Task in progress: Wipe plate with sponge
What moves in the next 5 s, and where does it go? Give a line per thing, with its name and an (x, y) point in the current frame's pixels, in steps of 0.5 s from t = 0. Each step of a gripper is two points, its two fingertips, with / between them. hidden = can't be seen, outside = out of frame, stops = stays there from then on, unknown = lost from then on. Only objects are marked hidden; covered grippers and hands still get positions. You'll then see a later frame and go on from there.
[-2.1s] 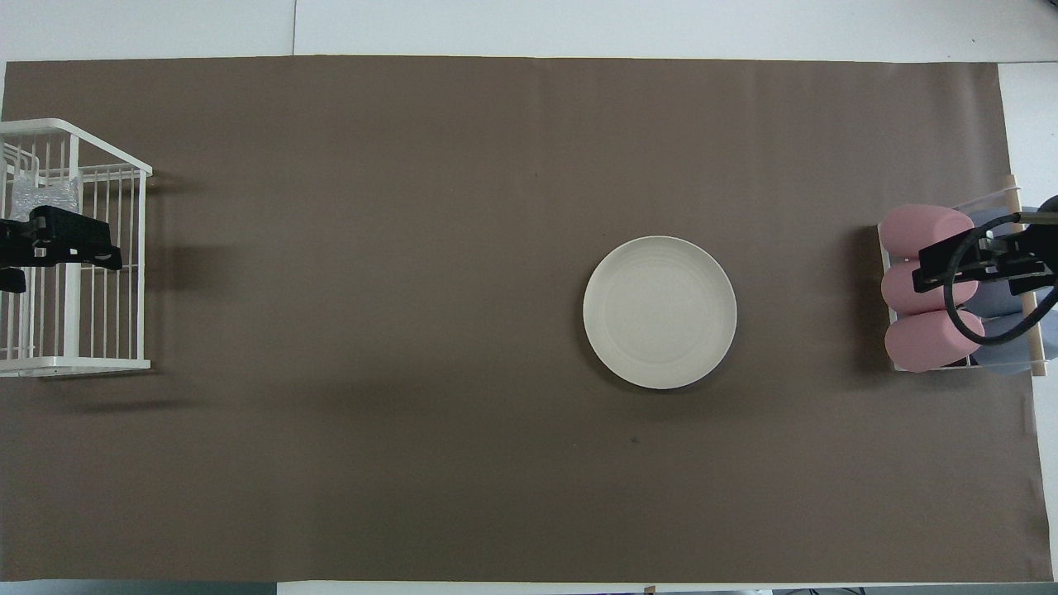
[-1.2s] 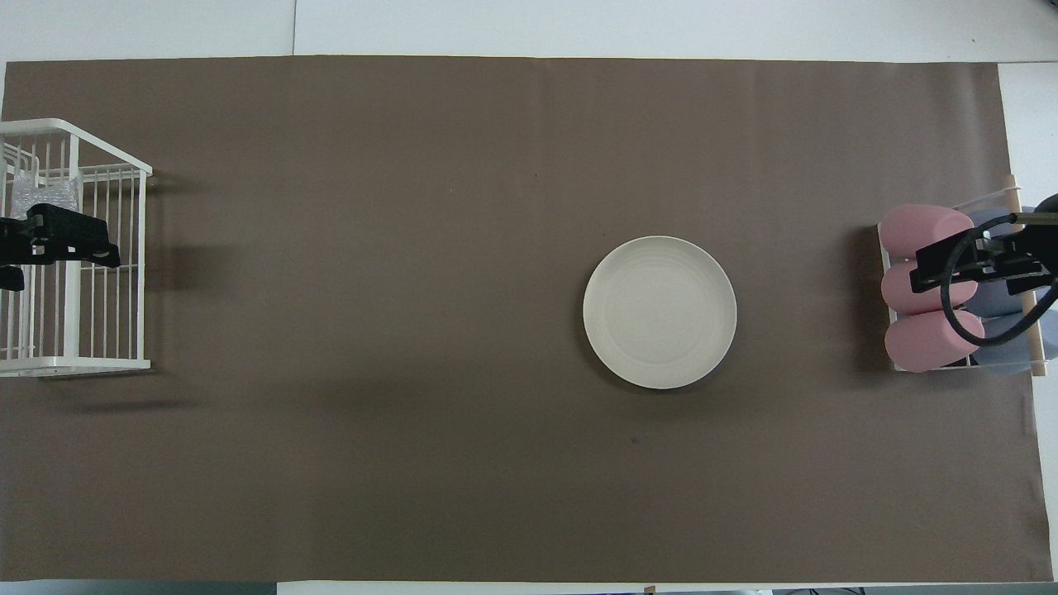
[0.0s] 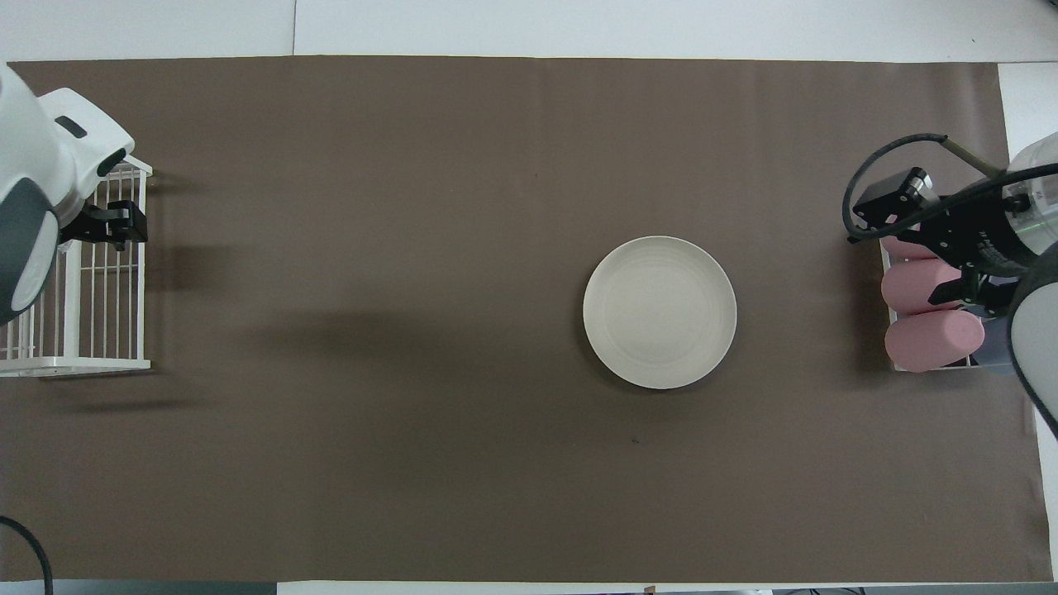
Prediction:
silver mesh sponge: hidden hidden hidden hidden hidden (132, 226) (145, 224) (248, 228) (339, 248) (388, 271) (398, 276)
robot's left gripper: (113, 243)/(11, 245) (116, 225)/(27, 210) (106, 219)/(23, 201) (75, 215)/(40, 207) (51, 202)/(45, 201) (52, 196)/(46, 196) (151, 203)/(148, 205) (248, 206)/(247, 209) (316, 228)/(316, 231) (389, 264)/(389, 266) (385, 255)/(386, 258)
robot's right gripper: (926, 292)/(852, 235) (771, 302)/(751, 217) (667, 315)/(664, 231) (610, 291)/(611, 213) (529, 260)/(537, 189) (503, 279)/(507, 209) (487, 292)/(485, 214) (485, 301)/(483, 223) (478, 309)/(474, 230) (465, 320)/(459, 241) (459, 314)/(453, 235)

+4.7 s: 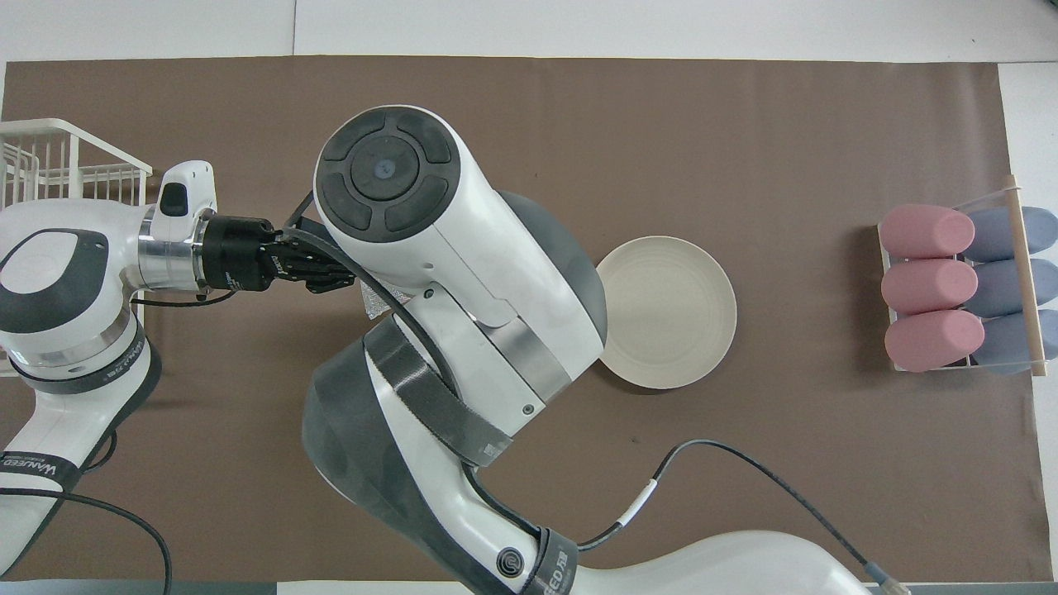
silver mesh sponge: (402, 278) (396, 274) (393, 273) hidden hidden (396, 279) (445, 262) (516, 258) (580, 281) (624, 308) (662, 320)
robot's left gripper: (390, 260)/(391, 262) (381, 254)/(381, 257) (384, 254)/(384, 256) (384, 254)/(384, 257) (384, 257)/(385, 259) (386, 262)/(387, 264) (374, 248)/(382, 273) (352, 251)/(359, 283) (308, 254)/(303, 281) (253, 264)/(211, 286) (163, 267)/(83, 278)
robot's right gripper: (460, 317)/(455, 238) (458, 314)/(453, 234) (448, 307)/(442, 228) (430, 324)/(421, 247) (424, 294)/(421, 257) (423, 277)/(422, 270) (448, 264)/(448, 258) (546, 264)/(545, 259) (632, 276)/(630, 272) (643, 311)/(641, 306) (686, 311)/(684, 307)

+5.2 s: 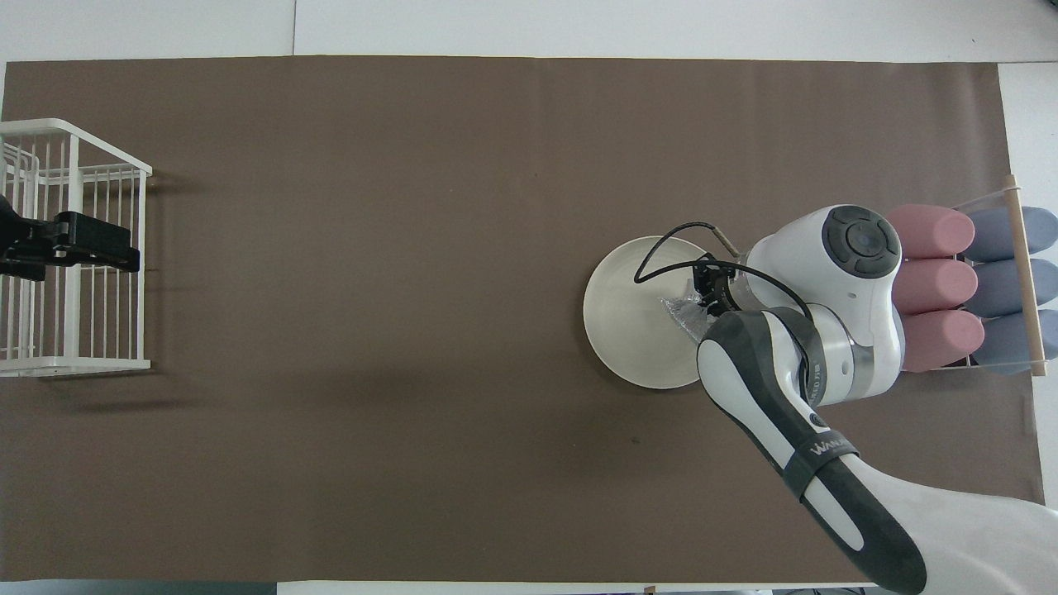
silver mesh sponge: (689, 317) (646, 318) (613, 324) (665, 309) (641, 321) (590, 336) (640, 312) (635, 305) (593, 307) (529, 320) (495, 328)
robot's left gripper: (131, 262)/(43, 271) (150, 268)/(58, 273) (140, 267)/(48, 274) (140, 267)/(48, 274) (140, 268)/(48, 275) (142, 269)/(51, 275) (155, 269)/(69, 279) (170, 264)/(92, 281) (184, 251)/(134, 284) (282, 234)/(264, 274) (386, 252)/(374, 285)
robot's right gripper: (704, 308)/(702, 305) (644, 318)/(642, 314) (628, 322)/(626, 318) (680, 303)/(678, 299) (647, 318)/(645, 314) (600, 333)/(598, 329) (667, 299)/(664, 295) (651, 300)/(648, 296) (616, 293)/(613, 288) (554, 315)/(552, 309) (525, 322)/(524, 316)

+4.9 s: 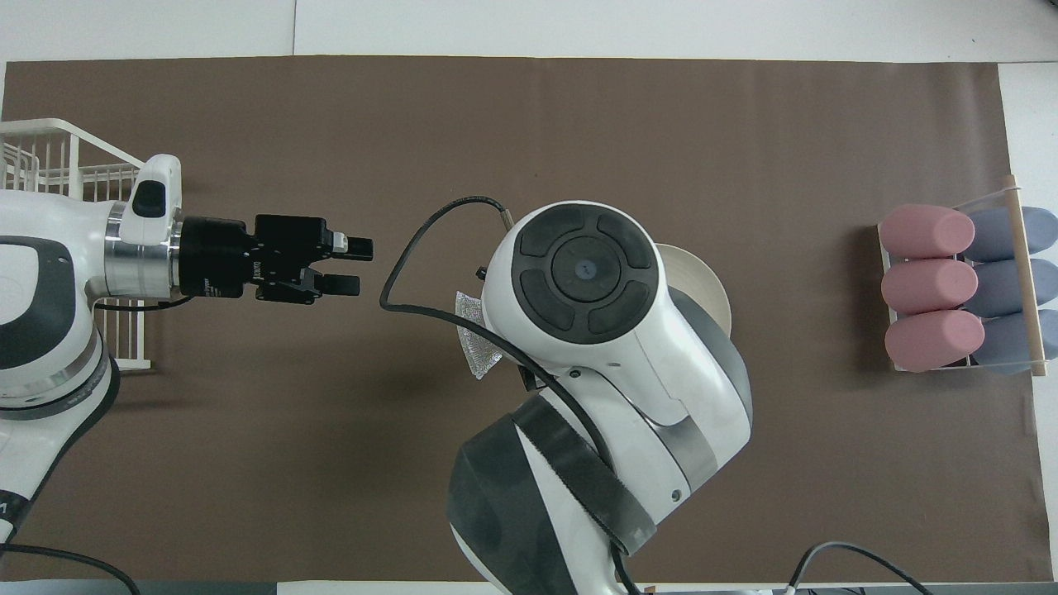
silver mesh sponge: (491, 332) (502, 317) (499, 316) (499, 315) (499, 314) (499, 316) (496, 316) (446, 316) (329, 316) (247, 320) hidden
robot's left gripper: (362, 249)/(350, 282) (418, 251)/(407, 286) (477, 268)/(456, 298) (482, 281)/(463, 305) (481, 302)/(478, 306) (479, 302)/(478, 303) (473, 302)/(472, 304) (410, 297)/(409, 298) (319, 300)/(316, 301) (206, 303)/(202, 303) (82, 273)/(78, 272)
robot's right gripper: (519, 331)/(517, 325) (529, 315)/(528, 309) (525, 314)/(524, 308) (526, 314)/(524, 308) (526, 313)/(524, 307) (527, 317)/(523, 302) (561, 332)/(524, 265) (723, 283)/(652, 239) (904, 264)/(814, 236) (1010, 268)/(911, 258) (1007, 269)/(909, 258)

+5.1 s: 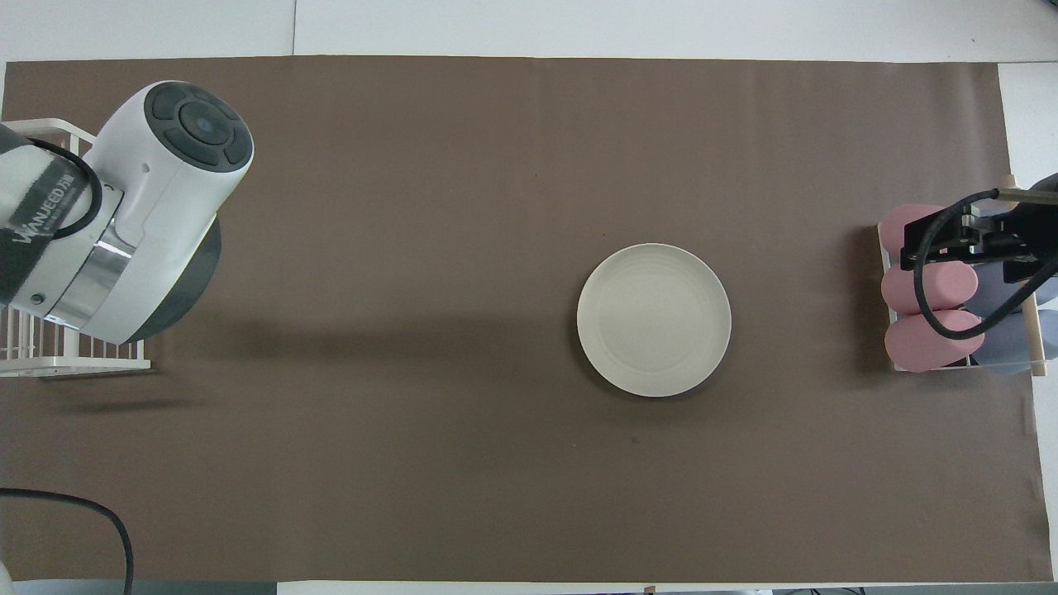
robot's left gripper: (72, 266)/(68, 266) (32, 217)/(28, 216) (38, 215)/(34, 214) (53, 219)/(49, 218) (86, 220)/(16, 209) (122, 217)/(34, 213) (117, 183)/(27, 206) (82, 225)/outside (129, 264)/(38, 283) (141, 263)/(50, 283) (141, 262)/(51, 282)
robot's right gripper: (1004, 270)/(907, 259) (998, 273)/(902, 263) (1045, 272)/(948, 264) (1055, 275)/(959, 265) outside/(969, 267) stops

